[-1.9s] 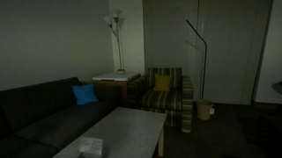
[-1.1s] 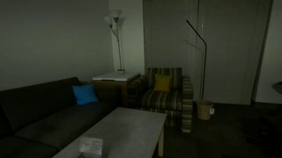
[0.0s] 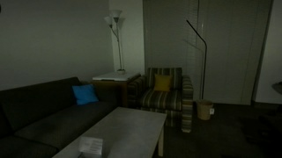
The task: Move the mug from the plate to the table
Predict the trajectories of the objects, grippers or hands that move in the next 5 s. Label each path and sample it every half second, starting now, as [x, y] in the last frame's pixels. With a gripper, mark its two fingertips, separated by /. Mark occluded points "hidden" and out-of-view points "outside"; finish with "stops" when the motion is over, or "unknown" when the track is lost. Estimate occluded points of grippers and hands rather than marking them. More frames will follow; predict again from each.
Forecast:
black robot gripper: outside outside outside outside outside outside [29, 137]/[8, 138] [37, 143]/[16, 143] [48, 150]/[27, 150] [58, 156]/[38, 156] outside

